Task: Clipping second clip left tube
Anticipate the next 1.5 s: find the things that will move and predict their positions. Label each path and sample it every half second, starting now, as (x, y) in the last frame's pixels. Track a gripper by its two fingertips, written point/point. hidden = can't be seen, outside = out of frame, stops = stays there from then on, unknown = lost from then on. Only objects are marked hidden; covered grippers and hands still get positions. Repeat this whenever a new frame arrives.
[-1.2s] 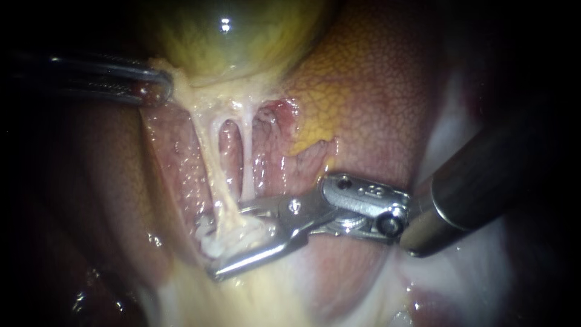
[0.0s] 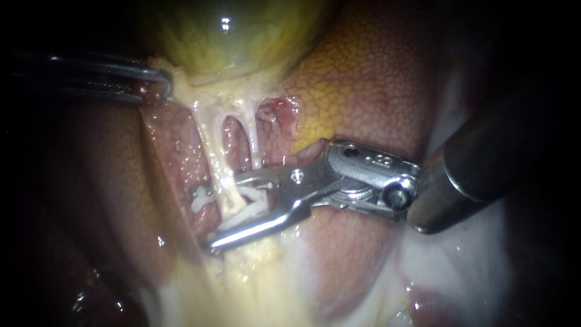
white surgical clip: (231, 207) (229, 215) (226, 217) (219, 213)
right gripper: (194, 193)/(207, 247) (190, 204)/(209, 258) (185, 210)/(202, 255) (179, 213)/(184, 233)

